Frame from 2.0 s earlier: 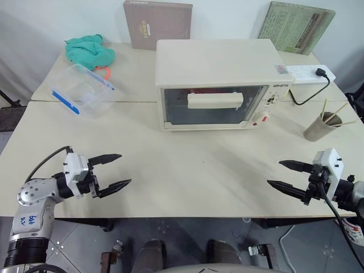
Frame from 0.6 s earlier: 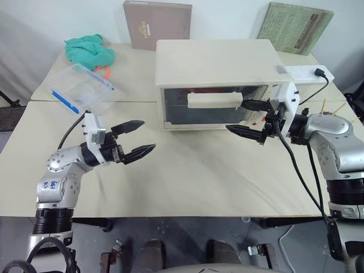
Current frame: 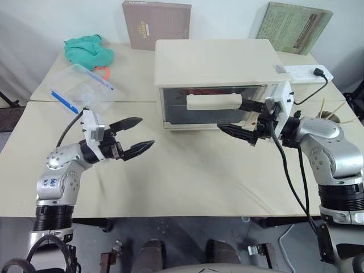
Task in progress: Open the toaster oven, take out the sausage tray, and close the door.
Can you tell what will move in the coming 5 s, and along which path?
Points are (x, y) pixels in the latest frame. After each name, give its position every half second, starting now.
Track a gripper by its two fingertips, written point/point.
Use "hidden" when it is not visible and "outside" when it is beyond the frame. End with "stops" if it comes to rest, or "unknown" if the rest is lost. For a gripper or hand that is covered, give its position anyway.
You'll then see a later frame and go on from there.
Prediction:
glass oven door with white handle: (210, 106) (207, 111) (204, 123) (208, 129) (211, 134) (211, 138) (210, 144) (209, 150) (205, 150) (201, 151) (201, 151)
red sausage: (193, 90) (189, 90) (187, 90) (190, 90) (193, 90) (194, 90) (193, 90) (193, 90) (188, 90) (185, 90) (184, 90)
red sausage: (215, 92) (211, 92) (209, 92) (212, 92) (215, 92) (216, 92) (215, 92) (215, 92) (210, 92) (206, 92) (205, 92)
left gripper: (143, 119)/(154, 141) (140, 112)/(152, 132) (143, 107)/(152, 122) (159, 113)/(164, 121) (175, 118)/(176, 121) (179, 126)/(179, 128) (179, 138)/(179, 140) (180, 151)/(180, 152) (172, 150)/(173, 151) (165, 147)/(165, 148) (155, 145)/(155, 147)
right gripper: (231, 104)/(217, 125) (231, 112)/(218, 136) (229, 128)/(215, 154) (231, 137)/(218, 162) (234, 147)/(221, 170) (237, 142)/(226, 166) (240, 129)/(228, 155) (243, 117)/(230, 144) (215, 109)/(210, 130) (199, 95)/(200, 108) (195, 93)/(197, 105)

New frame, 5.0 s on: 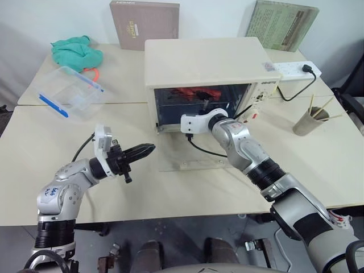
metal baking tray: (195, 92) (195, 92) (193, 93) (193, 102) (194, 107) (197, 111) (199, 113) (201, 115) (202, 120) (198, 130) (195, 140)
red sausage: hidden hidden hidden (184, 91) (184, 96) (184, 101) (185, 107) (185, 113) (184, 128) (182, 139) (180, 151)
red sausage: (184, 90) (184, 90) (180, 91) (179, 100) (180, 106) (180, 111) (179, 118) (178, 125) (181, 139) (180, 151) (180, 163)
red sausage: (205, 92) (205, 92) (202, 92) (205, 104) (207, 110) (209, 114) (211, 121) (213, 127) (213, 136) (212, 143) (210, 151)
left gripper: (155, 145)/(155, 147) (146, 138)/(146, 140) (133, 129)/(144, 144) (128, 126)/(139, 143) (128, 125)/(139, 141) (130, 126)/(141, 142) (131, 127)/(142, 143) (132, 128)/(142, 144) (135, 130)/(143, 144) (141, 136)/(145, 145) (147, 142)/(147, 146)
right gripper: (195, 93)/(197, 105) (196, 101)/(197, 104) (194, 102)/(195, 105) (196, 115)/(197, 117) (198, 121)/(198, 124) (199, 126)/(199, 129) (201, 130)/(201, 134) (202, 135)/(203, 139) (203, 141)/(204, 145) (203, 149)/(203, 153) (203, 158)/(203, 162)

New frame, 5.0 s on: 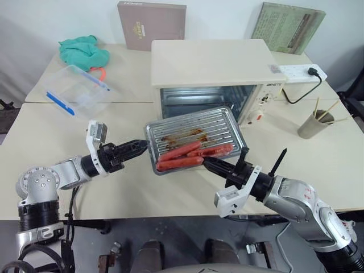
metal baking tray: (195, 140) (197, 144) (196, 142) (202, 144) (200, 148) (199, 147) (201, 148) (197, 147) (190, 147) (143, 165) (117, 156)
red sausage: (180, 151) (181, 154) (181, 153) (185, 155) (184, 157) (184, 156) (185, 158) (182, 157) (173, 158) (132, 177) (112, 168)
red sausage: (180, 163) (181, 165) (181, 165) (183, 167) (183, 168) (183, 167) (184, 168) (181, 167) (172, 170) (133, 190) (115, 179)
red sausage: (210, 151) (211, 154) (212, 154) (214, 156) (213, 158) (212, 156) (213, 158) (209, 156) (202, 159) (162, 172) (138, 157)
left gripper: (147, 142)/(147, 146) (158, 138)/(155, 150) (166, 143)/(164, 145) (169, 145)/(168, 147) (169, 147)/(168, 149) (169, 146)/(168, 148) (169, 148)/(168, 150) (166, 147)/(164, 150) (157, 147)/(156, 150) (113, 169)/(112, 172) (91, 167)/(92, 169)
right gripper: (203, 158)/(203, 162) (204, 160)/(204, 164) (205, 160)/(204, 164) (206, 164)/(206, 167) (205, 164)/(203, 170) (206, 165)/(204, 177) (207, 163)/(208, 175) (221, 160)/(221, 181) (247, 138)/(243, 169) (255, 134)/(251, 159) (252, 144)/(250, 158)

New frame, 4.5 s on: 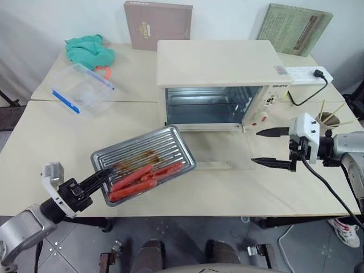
glass oven door with white handle: (209, 150) (209, 150) (209, 150) (209, 130) (211, 106) (213, 106) (214, 106) (215, 106) (220, 107) (216, 107) (205, 106)
metal baking tray: (143, 165) (117, 156) (90, 148) (95, 147) (103, 150) (131, 161) (180, 176) (202, 173) (207, 168) (204, 171) (196, 171)
red sausage: (132, 177) (112, 168) (92, 159) (96, 157) (102, 161) (123, 173) (161, 184) (187, 168) (192, 163) (190, 167) (182, 168)
red sausage: (133, 190) (115, 179) (98, 167) (103, 165) (108, 169) (126, 182) (160, 197) (186, 179) (191, 175) (189, 178) (183, 180)
red sausage: (162, 172) (138, 157) (115, 143) (118, 142) (125, 146) (150, 164) (194, 188) (217, 175) (220, 170) (217, 172) (210, 172)
left gripper: (113, 169)/(112, 172) (91, 167)/(92, 169) (70, 164)/(71, 166) (76, 162)/(77, 164) (83, 165)/(84, 166) (105, 170)/(106, 172) (147, 172)/(146, 174) (174, 164)/(173, 166) (179, 158)/(177, 161) (179, 157)/(173, 164) (159, 158)/(156, 166)
right gripper: (255, 134)/(251, 159) (252, 144)/(250, 158) (249, 154)/(249, 156) (245, 136)/(245, 138) (245, 111)/(245, 112) (249, 119)/(249, 121) (256, 144)/(256, 146) (266, 150)/(266, 152) stops

